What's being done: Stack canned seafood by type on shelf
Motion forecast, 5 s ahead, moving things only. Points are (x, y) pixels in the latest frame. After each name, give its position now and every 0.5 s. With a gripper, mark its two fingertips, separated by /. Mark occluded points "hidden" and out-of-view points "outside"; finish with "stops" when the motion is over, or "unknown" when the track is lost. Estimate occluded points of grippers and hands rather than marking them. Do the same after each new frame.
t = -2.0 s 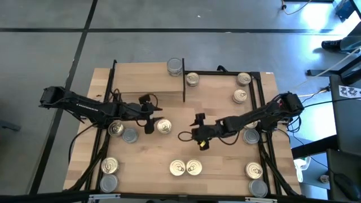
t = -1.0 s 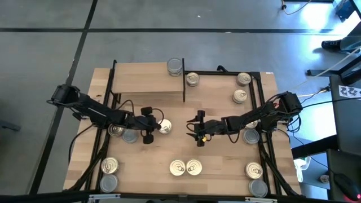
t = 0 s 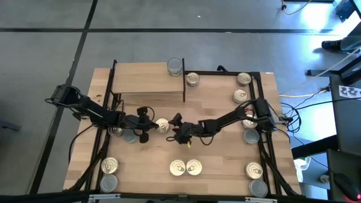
gold pull-tab can: (162, 126) (161, 125) (161, 124) (161, 123) (165, 121) (169, 110) (168, 93) (160, 86) (157, 84) stops
robot's right gripper: (172, 129)/(168, 122) (171, 127)/(166, 122) (167, 127)/(161, 122) (165, 126)/(162, 122) (170, 126)/(167, 120) (173, 115)/(171, 108) (172, 96)/(172, 89) (162, 88)/(162, 82) (160, 87)/(159, 80) stops

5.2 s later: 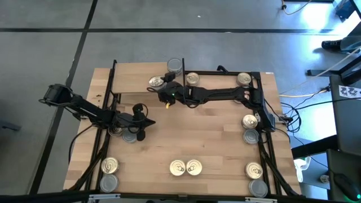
robot's left gripper: (155, 122)/(155, 122) (155, 122)/(155, 122) (155, 122)/(155, 122) (160, 122)/(160, 122) (168, 111)/(168, 111) (170, 91)/(170, 91) (159, 83)/(159, 83) (155, 79)/(155, 79) (159, 75)/(160, 75) (149, 70)/(149, 70) (138, 72)/(138, 72)
robot's right gripper: (162, 87)/(161, 77) (164, 88)/(163, 77) (165, 89)/(163, 78) (179, 98)/(177, 86) (206, 112)/(208, 100) (208, 115)/(211, 104) (205, 116)/(209, 105) stops

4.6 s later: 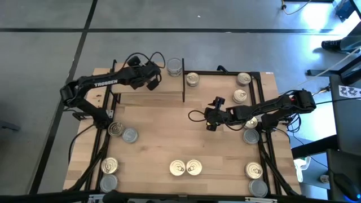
gold pull-tab can: (194, 167) (194, 167) (194, 167) (194, 167) (194, 167) (194, 167) (194, 167) (194, 167) (194, 167) (194, 159) (193, 143)
robot's left gripper: (146, 69)/(146, 69) (140, 72)/(140, 72) (138, 64)/(138, 64) (133, 66)/(133, 66) (149, 75)/(149, 75) (154, 110)/(154, 111) (164, 126)/(164, 127) (180, 137)/(180, 145) (190, 154)/(190, 162) (193, 148)/(192, 155) (193, 126)/(194, 133)
robot's right gripper: (205, 116)/(208, 105) (204, 117)/(208, 105) (204, 117)/(208, 106) (204, 117)/(208, 106) (204, 117)/(208, 106) (203, 118)/(206, 107) (200, 129)/(202, 117) (204, 149)/(203, 136) (203, 157)/(202, 144) (203, 156)/(202, 142) (201, 149)/(202, 136)

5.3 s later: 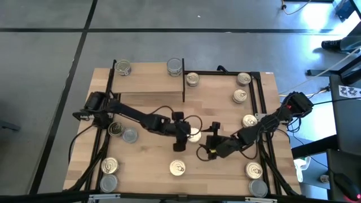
robot's right gripper: (199, 144)/(200, 132) (201, 137)/(202, 130) (203, 135)/(203, 129) (203, 135)/(203, 129) (203, 135)/(204, 129) (202, 136)/(203, 130) (203, 141)/(202, 130) (201, 144)/(197, 133) (201, 139)/(196, 132) (198, 136)/(193, 130) (196, 137)/(192, 131)

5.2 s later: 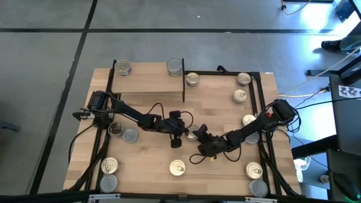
gold pull-tab can: (193, 133) (192, 129) (185, 118) (179, 108) (178, 108) (176, 110) (173, 108) (160, 87) (139, 63) hidden hidden
robot's left gripper: (188, 133)/(188, 133) (177, 130)/(177, 130) (166, 135)/(166, 135) (167, 130)/(167, 131) (170, 106)/(172, 117) (173, 106)/(173, 118) (173, 108)/(174, 115) (158, 84)/(161, 90) (136, 60)/(140, 66) (124, 57)/(129, 63) (120, 59)/(124, 64)
robot's right gripper: (195, 136)/(193, 131) (193, 135)/(192, 129) (186, 123)/(186, 117) (181, 113)/(180, 106) (180, 114)/(179, 106) (177, 116)/(177, 108) (177, 118)/(176, 107) (197, 119)/(197, 104) (199, 124)/(200, 110) stops

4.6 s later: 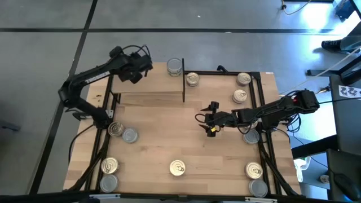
robot's left gripper: (122, 59)/(127, 65) (120, 58)/(124, 64) (119, 59)/(124, 66) (121, 62)/(126, 70) (122, 60)/(128, 69) (124, 61)/(130, 69) (159, 91)/(162, 101) (170, 129)/(171, 140) (174, 155)/(174, 165) (174, 166)/(173, 168) (171, 166)/(171, 166)
robot's right gripper: (199, 124)/(200, 111) (199, 124)/(200, 111) (199, 124)/(200, 111) (199, 124)/(201, 111) (199, 124)/(201, 111) (199, 124)/(201, 111) (199, 125)/(200, 111) (200, 140)/(199, 127) (198, 159)/(196, 145) (195, 169)/(192, 155) (194, 170)/(191, 155)

